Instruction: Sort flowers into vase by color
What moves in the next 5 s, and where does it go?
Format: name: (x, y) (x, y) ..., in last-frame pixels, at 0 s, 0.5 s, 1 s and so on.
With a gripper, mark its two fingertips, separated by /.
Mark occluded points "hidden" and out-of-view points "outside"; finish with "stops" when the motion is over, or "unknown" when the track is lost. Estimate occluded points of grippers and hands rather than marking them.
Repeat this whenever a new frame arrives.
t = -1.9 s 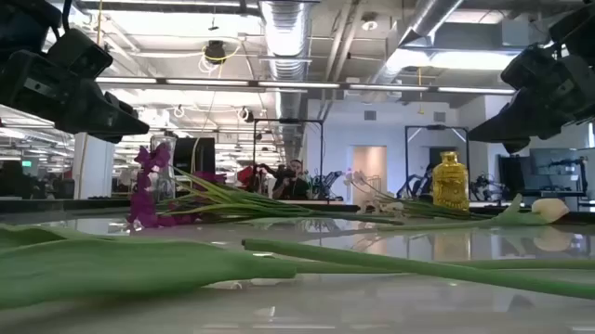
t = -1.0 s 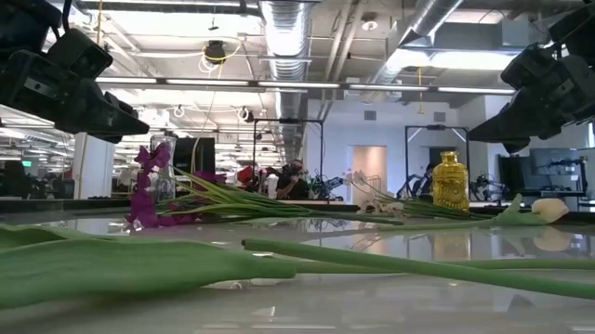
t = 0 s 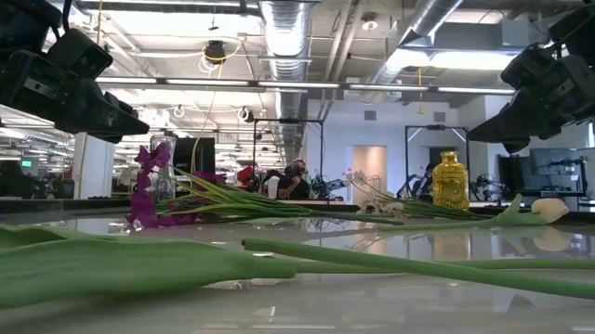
white flower bunch: (409, 200) (409, 200) (409, 200) (409, 200) (409, 200) (409, 200) (409, 200) (409, 200) (409, 200) (407, 200) (388, 174)
cream tulip: (485, 219) (485, 219) (485, 219) (485, 219) (485, 219) (485, 219) (485, 219) (485, 219) (485, 219) (475, 220) (469, 220)
robot's left gripper: (145, 131)/(145, 131) (145, 131)/(145, 131) (154, 100)/(154, 100) (165, 91)/(165, 91) (166, 96)/(166, 96) (170, 114)/(166, 108) (168, 123)/(161, 113) (164, 123)/(155, 112) (163, 127)/(155, 116) stops
robot's right gripper: (470, 139)/(469, 140) (470, 138)/(469, 140) (467, 132)/(466, 134) (448, 125)/(448, 127) (445, 163)/(446, 163) (438, 177)/(440, 176) (456, 192)/(461, 190) (478, 205)/(486, 199) (483, 222)/(491, 217) (483, 221)/(483, 220) (440, 191)/(440, 191)

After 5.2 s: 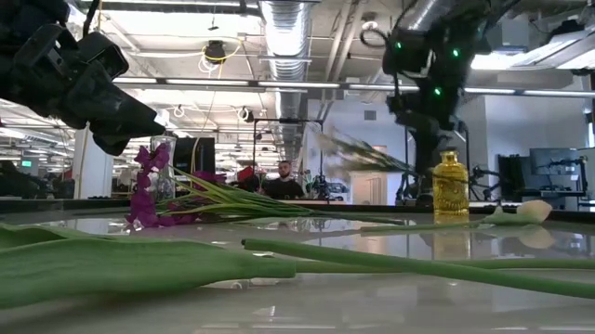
white flower bunch: (376, 157) (292, 65) (250, 19) (207, 20) (189, 35) (187, 49) (188, 62) (191, 91) (192, 97) stops
robot's left gripper: (163, 130)/(156, 119) (159, 140)/(152, 130) (157, 145)/(150, 135) (155, 150)/(148, 140) (152, 156)/(145, 147) (139, 169)/(130, 159) (138, 172)/(130, 161) (134, 172)/(126, 161) (136, 169)/(127, 158) (150, 159)/(149, 154) (130, 173)/(135, 172)
robot's right gripper: (414, 170)/(414, 170) (315, 93)/(315, 93) (244, 42)/(244, 42) (193, 45)/(193, 45) (174, 67)/(174, 67) (181, 74)/(181, 74) (177, 90)/(178, 92) (171, 112)/(179, 121) (206, 115)/(217, 124) (297, 87)/(302, 101) (333, 61)/(333, 70)

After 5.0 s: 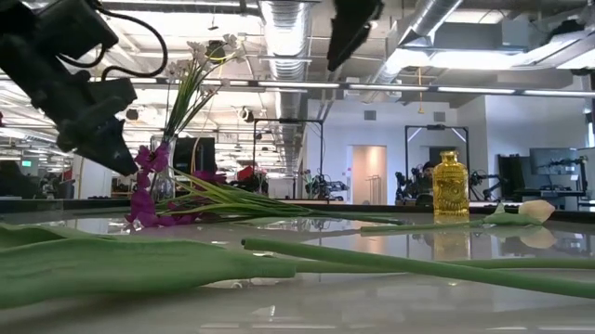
white flower bunch: (237, 196) (237, 196) (237, 196) (243, 163) (257, 80) (241, 42) (216, 15) (203, 2) (203, 2) (202, 2) (187, 4)
robot's left gripper: (130, 173)/(135, 172) (142, 201)/(149, 204) (143, 219)/(148, 221) (183, 182)/(183, 182) (221, 106)/(221, 106) (217, 18)/(217, 18) outside (212, 3)/(212, 3) (213, 21)/(210, 14) (162, 132)/(161, 126) (123, 185)/(116, 185)
robot's right gripper: (333, 61)/(333, 70) (353, 61)/(356, 75) (365, 75)/(365, 87) (377, 66)/(373, 80) (370, 60)/(367, 75) (319, 24)/(315, 44) outside outside outside outside (172, 12)/(173, 13)

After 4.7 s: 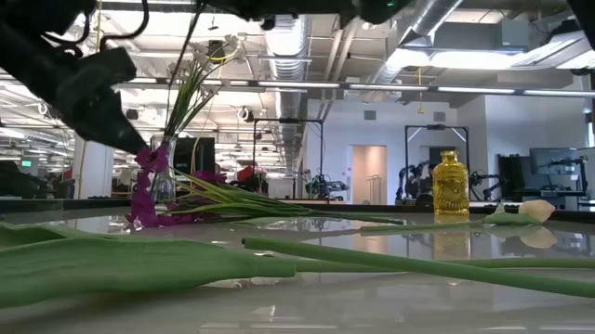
white flower bunch: (192, 97) (192, 97) (192, 97) (192, 97) (192, 97) (183, 98) (180, 98) (182, 97) (186, 97) (190, 97) (192, 97)
white flower bunch: (202, 2) (178, 6) hidden hidden (241, 58) (218, 70) (212, 64) (218, 58) (231, 49) (242, 25) hidden
robot's left gripper: (147, 154)/(148, 151) (102, 206)/(88, 208) (105, 196)/(90, 200) (113, 190)/(100, 193) (116, 188)/(103, 190) (122, 183)/(110, 183) (122, 182)/(109, 184) (122, 182)/(109, 184) (125, 180)/(112, 181) (177, 35)/(166, 25) outside
robot's right gripper: outside (163, 6)/(165, 7) outside (248, 14)/(249, 16) (226, 73)/(227, 75) (205, 73)/(206, 75) (201, 72)/(201, 74) (227, 70)/(228, 71) (210, 70)/(211, 71) (244, 13)/(245, 14) outside

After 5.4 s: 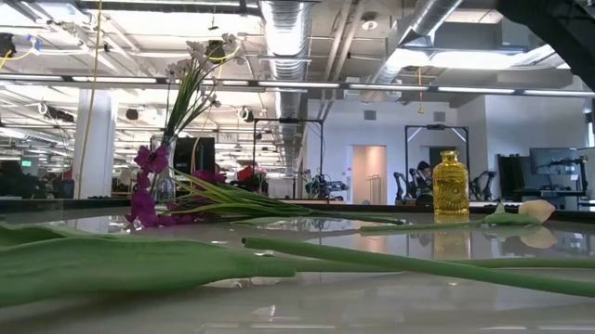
white flower bunch: hidden hidden hidden hidden hidden (150, 2) (162, 17) (166, 44) (156, 67) (155, 71) (164, 96)
robot's left gripper: outside outside outside outside outside (152, 27)/(152, 27) (169, 64)/(169, 64) (164, 83)/(164, 82) (162, 97)/(162, 97) (162, 102)/(162, 102) (164, 114)/(167, 112)
robot's right gripper: outside outside outside outside outside/(255, 10) outside/(288, 15) (321, 5)/(317, 11) outside outside outside outside

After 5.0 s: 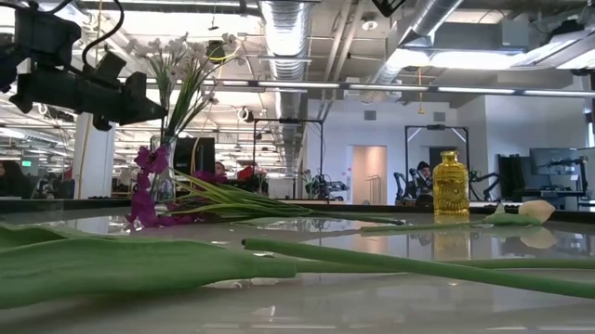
white flower bunch: (164, 96) (174, 113) stops
cream tulip: (472, 220) (472, 220) (472, 220) (472, 220) (472, 220) (472, 220) (472, 220) (471, 220) (455, 209) (386, 140) (314, 61)
robot's left gripper: (164, 114)/(167, 112) (165, 120)/(171, 117) (156, 123)/(163, 118) (132, 91)/(136, 81) (106, 103)/(103, 88) (119, 94)/(105, 73) (128, 92)/(114, 75) (136, 88)/(124, 72) (137, 86)/(125, 69) (164, 77)/(158, 59) (210, 90)/(209, 69)
robot's right gripper: outside outside outside outside (437, 13)/(435, 17) (478, 124)/(476, 125) (482, 188)/(470, 189) (483, 220)/(470, 218) (484, 230)/(483, 229) (381, 133)/(381, 133) (287, 46)/(287, 46)

